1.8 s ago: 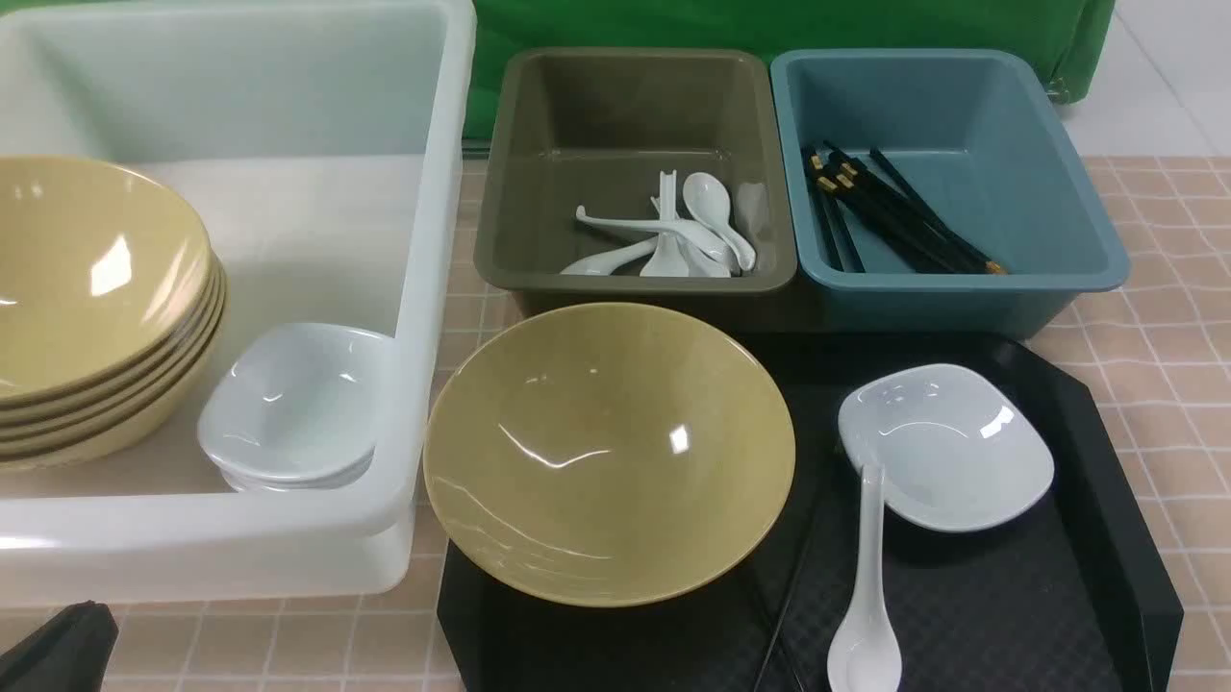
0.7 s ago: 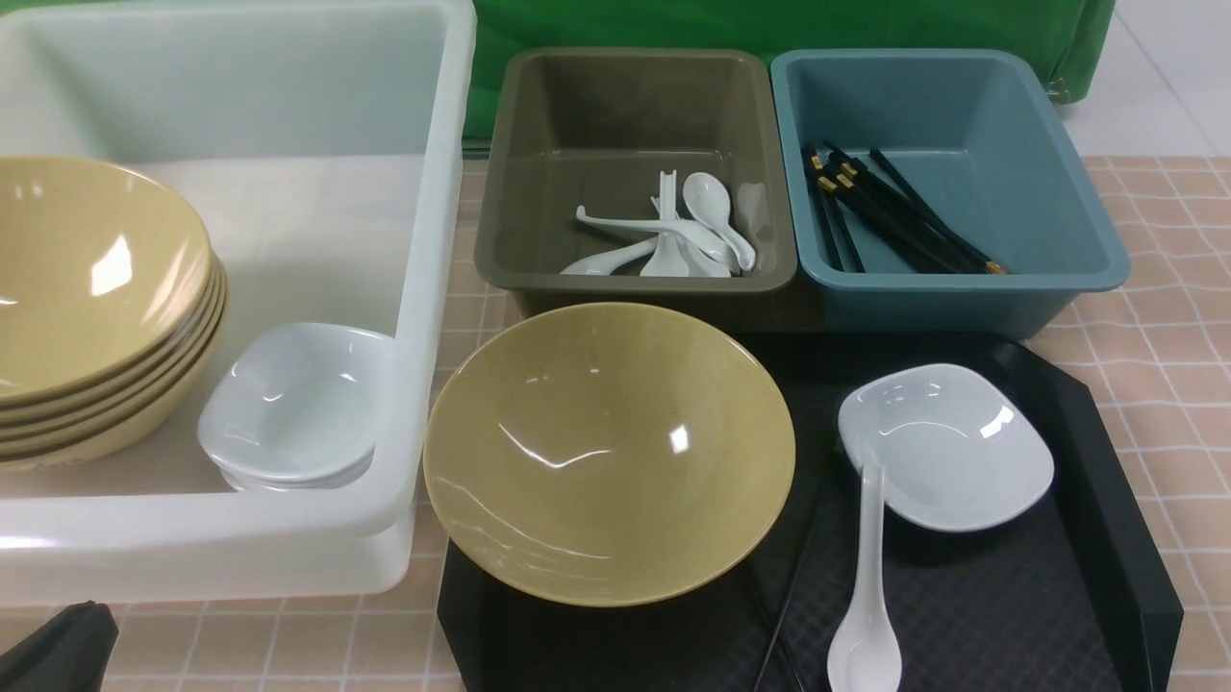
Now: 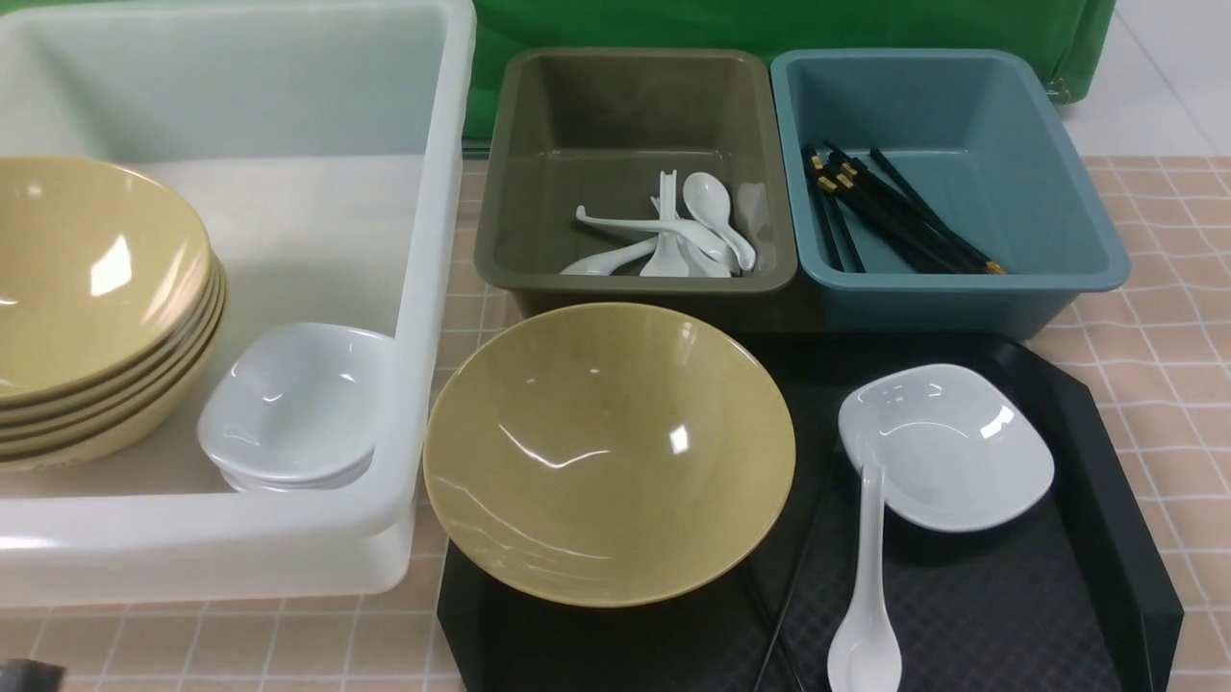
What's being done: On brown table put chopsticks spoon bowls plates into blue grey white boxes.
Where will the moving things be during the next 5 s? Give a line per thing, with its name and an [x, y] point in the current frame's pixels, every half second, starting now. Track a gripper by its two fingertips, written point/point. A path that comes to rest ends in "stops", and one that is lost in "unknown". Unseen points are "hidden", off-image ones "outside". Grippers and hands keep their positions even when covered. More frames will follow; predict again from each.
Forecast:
large tan bowl: [610, 454] [610, 454] [610, 454] [610, 454] [641, 471] [672, 486] [665, 473] [658, 465] [655, 462] [721, 481] [737, 344]
black chopstick: [750, 573] [750, 573] [750, 573] [750, 573] [758, 571] [767, 569] [775, 567] [777, 567] [777, 567] [790, 566] [805, 562]
black chopstick: [794, 573] [794, 573] [794, 573] [794, 573] [798, 573] [802, 573] [802, 573] [802, 573] [802, 573] [819, 572] [835, 569]
robot's left gripper: outside outside outside [497, 293]/[497, 293] [731, 495]/[731, 495] [824, 424]/[825, 425] [584, 351]/[635, 390] [560, 374]/[619, 410] [532, 331]/[591, 368] [583, 397]/[606, 410] [616, 263]/[619, 264]
robot's right gripper: outside outside outside [1133, 519]/[1139, 516] [1102, 511]/[1108, 508] stops

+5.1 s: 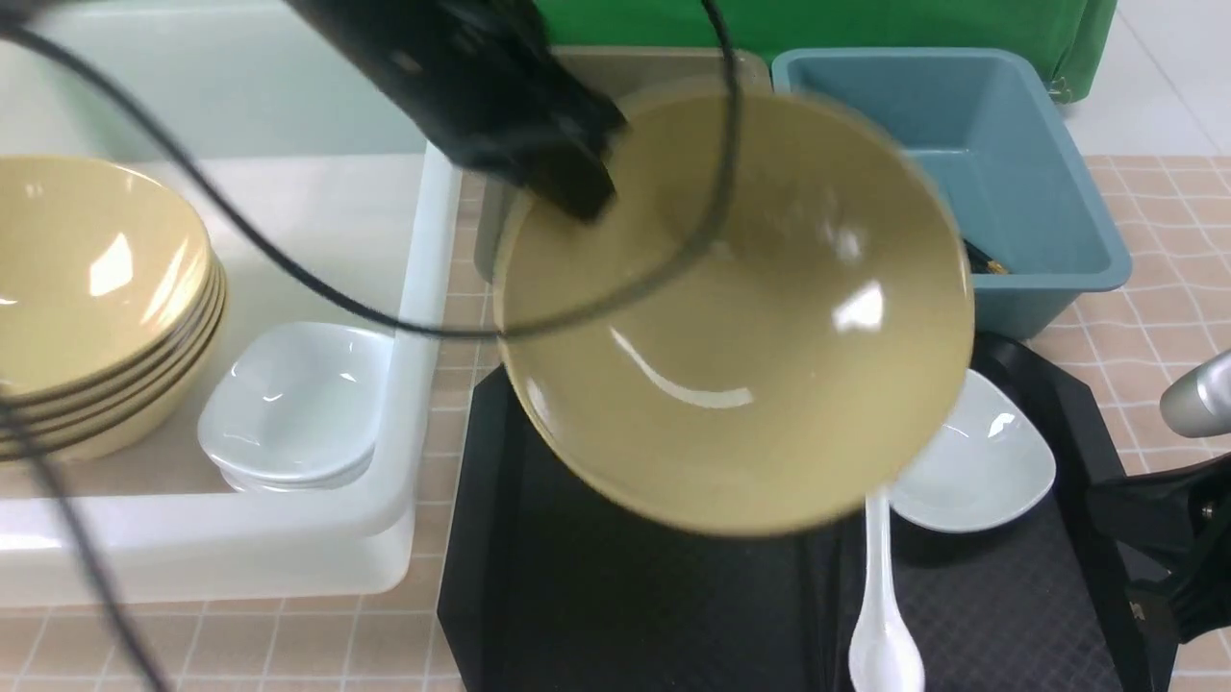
large tan bowl: [733, 308] [135, 67] [55, 202] [23, 257] stops
white soup spoon: [883, 598] [885, 596] [882, 596] [881, 596] [881, 596] [881, 596] [868, 594] [815, 468] [741, 262] [673, 194] [650, 250]
robot's left gripper: [586, 193]/[588, 194] outside outside outside outside [107, 374]/[107, 374] [49, 450]/[49, 450] [38, 444]/[38, 444] [32, 439]/[33, 440] stops
robot's right gripper: [1097, 512]/[1104, 508] [1093, 513]/[1100, 509] [1090, 512]/[1097, 508] [1084, 510]/[1091, 507] [1039, 570]/[1065, 563] [978, 594]/[1026, 586] [873, 585]/[921, 571] [862, 560]/[869, 557] [784, 255]/[791, 251] [664, 147]/[703, 118] [890, 397]/[894, 394]

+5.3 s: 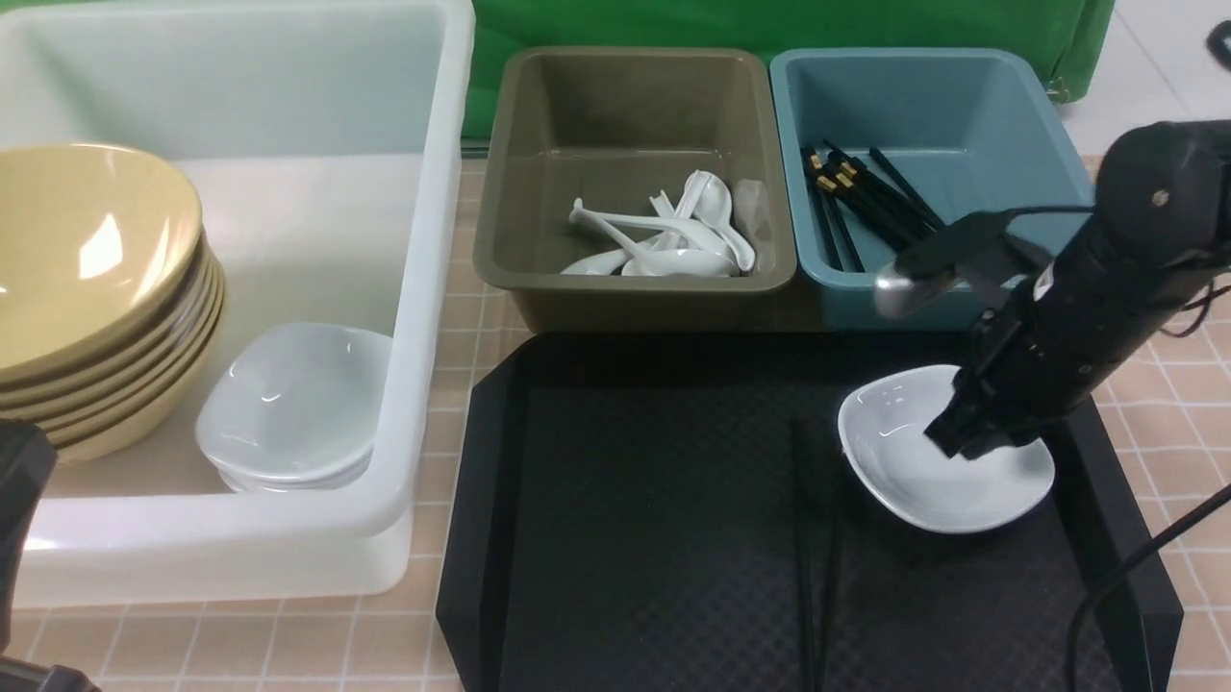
small white dish: [946, 448] [946, 448] [916, 375] [616, 282] [299, 333] [290, 388] stops
black chopstick: [804, 561] [804, 561] [783, 559] [767, 557] [767, 557] [767, 557] [767, 557] [754, 557] [719, 562] [712, 566] [802, 560]
black chopstick: [831, 569] [831, 569] [807, 563] [790, 559] [791, 559] [791, 559] [791, 559] [780, 561] [741, 563] [726, 564] [828, 554]
robot's left gripper: [29, 437]/[29, 437] [26, 435]/[26, 435] outside outside stops
robot's right gripper: [956, 451]/[960, 449] [972, 447]/[1019, 424] [982, 458]/[1002, 450] [718, 158]/[727, 152] [326, 260]/[331, 249] [360, 325]/[382, 256] [804, 303]/[867, 265] [766, 513]/[835, 500] [713, 504]/[781, 493] [711, 529]/[768, 497] [787, 527]/[791, 523]

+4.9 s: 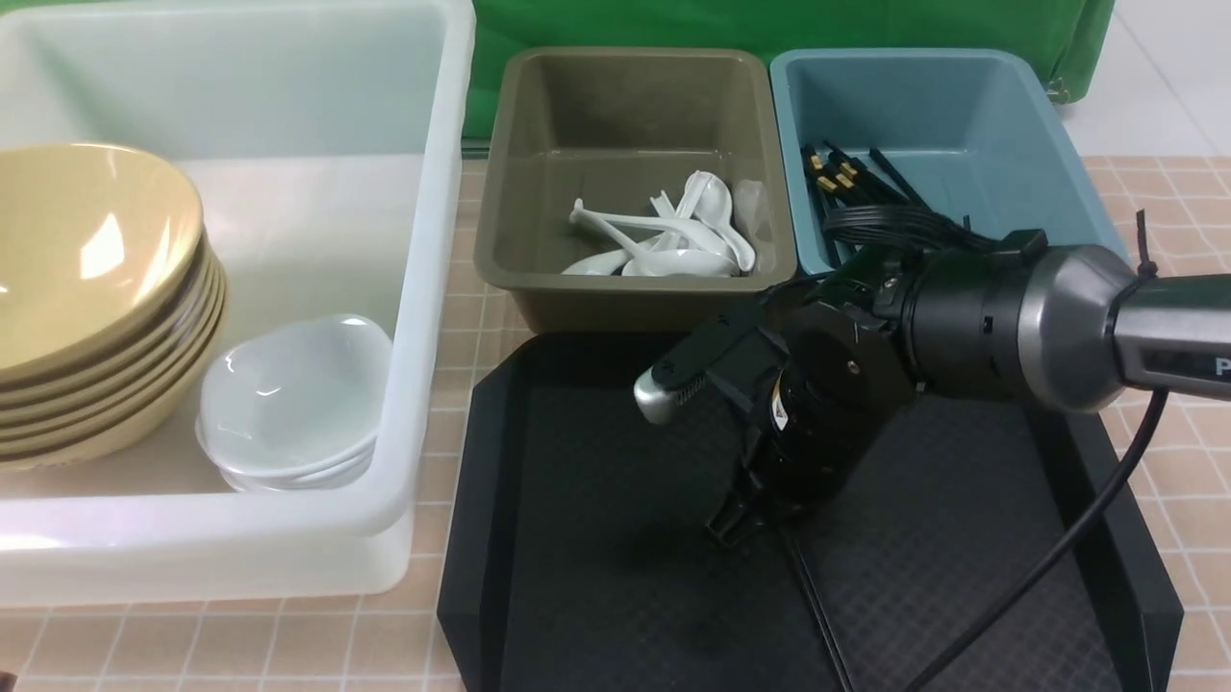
black chopstick: [798, 561] [813, 558] [832, 434] [852, 265] [871, 122] [881, 133] stops
black chopstick: [802, 559] [901, 538] [928, 532] [928, 531] [929, 531] [929, 531] [926, 530] [912, 480] [891, 328] [906, 154] [928, 182]
robot's right gripper: [775, 523]/[784, 514] [786, 469]/[790, 465] [772, 518]/[806, 497] [737, 531]/[744, 526] outside [875, 185]/[916, 171] [871, 461]/[908, 444] [879, 474]/[901, 463] [813, 150]/[822, 142] [865, 63]/[892, 50] outside

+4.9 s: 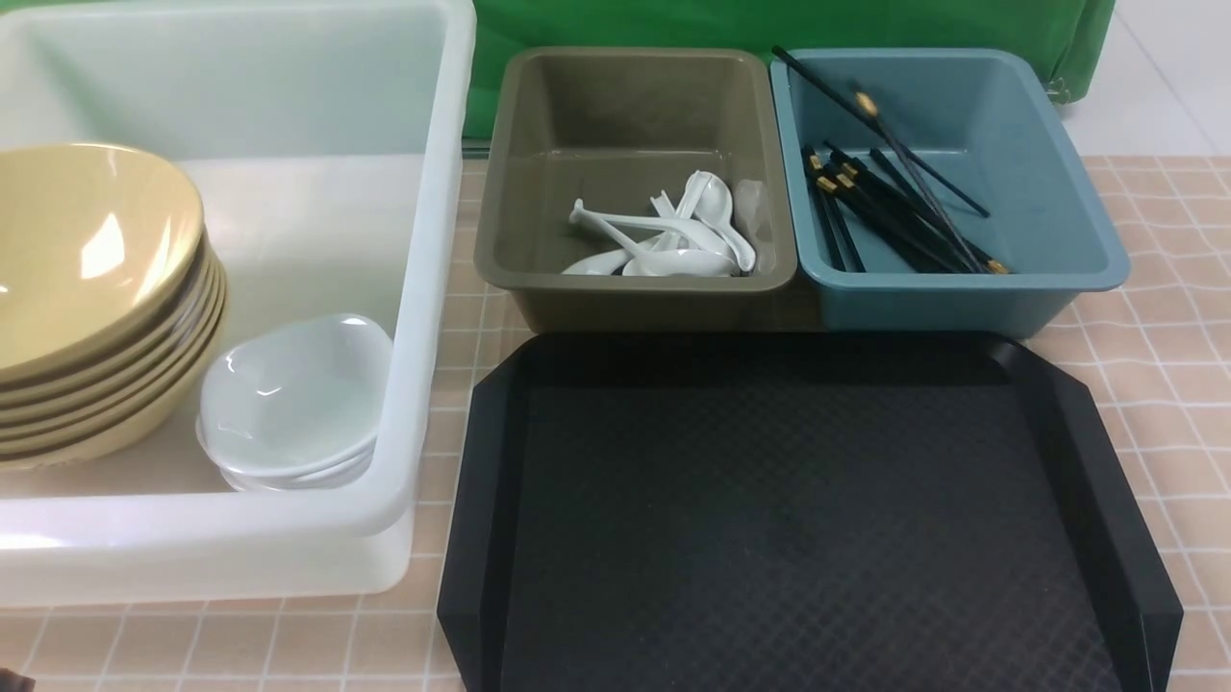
black chopstick: [916, 177] [991, 208] stops
robot's left gripper: outside outside outside outside outside outside outside [65, 571]/[66, 571] [79, 620]/[80, 620] stops
robot's right gripper: outside outside [1192, 556]/[1199, 554] outside outside stops

